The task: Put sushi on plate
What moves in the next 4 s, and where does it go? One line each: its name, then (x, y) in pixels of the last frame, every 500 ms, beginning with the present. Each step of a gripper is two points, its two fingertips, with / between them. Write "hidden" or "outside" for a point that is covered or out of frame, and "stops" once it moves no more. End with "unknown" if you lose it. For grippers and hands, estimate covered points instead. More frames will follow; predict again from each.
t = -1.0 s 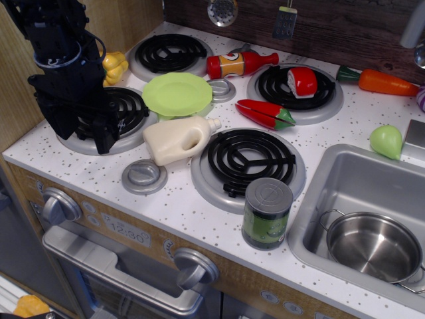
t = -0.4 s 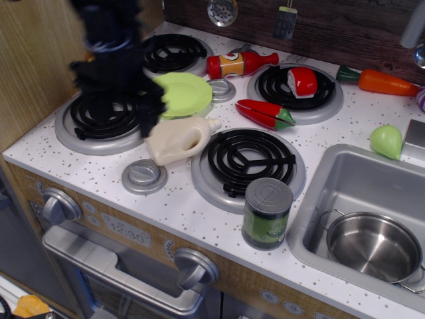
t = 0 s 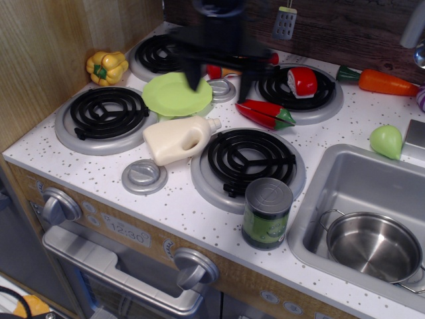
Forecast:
red and white sushi piece: (302, 82) (302, 82) (302, 82) (302, 82) (302, 84) (264, 70) (215, 54) (179, 74) (177, 82)
black robot gripper: (193, 90)/(242, 100) (263, 90)/(314, 100) (286, 86)/(333, 96) (285, 88)/(326, 96) (284, 86)/(319, 94) (247, 71)/(280, 78) (201, 56)/(230, 65) (164, 76)/(195, 84) (161, 78)/(197, 88)

